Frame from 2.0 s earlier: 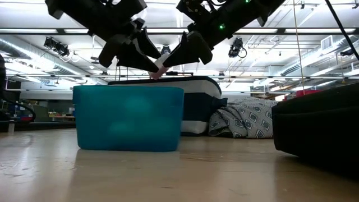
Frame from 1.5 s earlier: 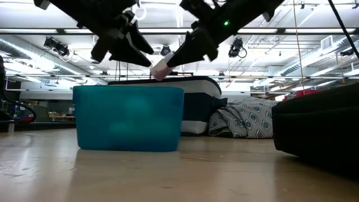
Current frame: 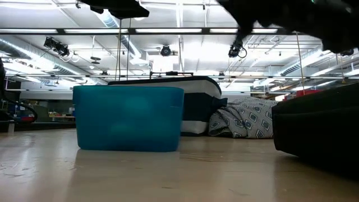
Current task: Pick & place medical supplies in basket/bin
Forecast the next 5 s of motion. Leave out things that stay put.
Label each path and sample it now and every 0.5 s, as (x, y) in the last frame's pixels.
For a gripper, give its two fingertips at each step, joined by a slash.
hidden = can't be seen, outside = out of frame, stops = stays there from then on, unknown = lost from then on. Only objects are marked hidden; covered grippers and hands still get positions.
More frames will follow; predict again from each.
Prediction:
robot's left gripper: (148, 15)/(138, 8) (148, 17)/(138, 10) (148, 17)/(138, 10) (148, 17)/(138, 10) (148, 17)/(138, 10) (148, 17)/(138, 10) (148, 17)/(138, 10) (148, 17)/(138, 10) (148, 17)/(138, 10) (149, 13)/(139, 5) (150, 0)/outside

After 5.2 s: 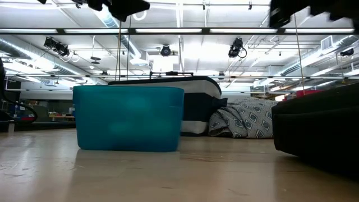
robot's left gripper: (149, 5)/outside (103, 62)/(78, 47) (41, 81)/(7, 57) outside outside outside outside outside outside outside outside
robot's right gripper: outside outside/(240, 0) outside outside/(237, 6) outside/(237, 8) (250, 0)/(236, 10) (250, 0)/(236, 10) (250, 0)/(236, 10) (247, 2)/(234, 12) stops

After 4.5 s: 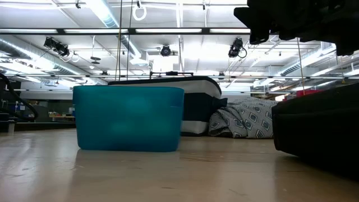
small whitish translucent bottle: hidden hidden (126, 36) (168, 20) (200, 14) (201, 23) (203, 25) (206, 26) stops
robot's left gripper: outside outside (101, 63)/(97, 62) outside (205, 23)/(205, 18) (205, 35)/(204, 32) (205, 31)/(206, 27) (211, 34)/(212, 31) stops
robot's right gripper: (247, 3)/(234, 12) (247, 3)/(234, 12) (247, 3)/(234, 12) (243, 8)/(232, 17) (229, 24)/(224, 31) (218, 15)/(214, 27) (207, 10)/(205, 21) (206, 11)/(204, 22) (202, 17)/(201, 26) (201, 20)/(200, 25) (201, 20)/(200, 25)

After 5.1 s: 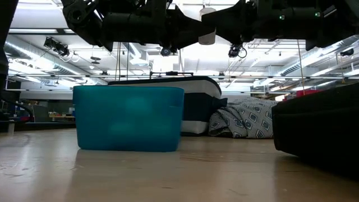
robot's left gripper: (211, 33)/(212, 29) (212, 35)/(212, 28) (210, 48)/(205, 31) (210, 50)/(204, 33) stops
robot's right gripper: (201, 20)/(200, 25) (201, 21)/(200, 26) (202, 18)/(201, 23) (232, 25)/(227, 31) (312, 18)/(297, 30) outside outside outside outside outside outside

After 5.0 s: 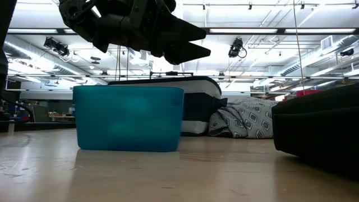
robot's left gripper: (209, 52)/(203, 36) (198, 44)/(192, 28) (153, 31)/(144, 14) (121, 48)/(110, 29) (107, 72)/(95, 56) (106, 74)/(94, 59) (106, 75)/(94, 60) stops
robot's right gripper: outside outside outside/(251, 15) outside/(215, 5) (209, 41)/(208, 41) (211, 78)/(218, 75) (218, 90)/(224, 88) (267, 122)/(262, 111) (269, 111)/(265, 99) (297, 103)/(295, 91) (294, 103)/(298, 96)

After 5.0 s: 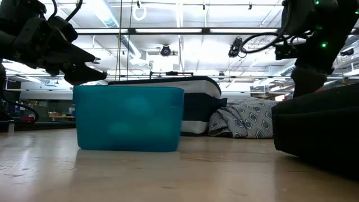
grey diamond-patterned cloth: (248, 118) (248, 118) (247, 118) (246, 118) (234, 120) (229, 120) (227, 114) (230, 102) (234, 104) (238, 114) (236, 110)
navy and white striped bag: (166, 107) (166, 107) (165, 107) (165, 107) (153, 107) (149, 106) stops
robot's right gripper: (294, 103)/(298, 96) (287, 100)/(295, 99) (278, 98)/(288, 100) (269, 105)/(279, 109) (251, 117)/(261, 123) (251, 126)/(252, 126) (246, 100)/(246, 100) (245, 40)/(246, 41) (257, 71)/(257, 71) (268, 91)/(267, 93) (272, 76)/(260, 79)

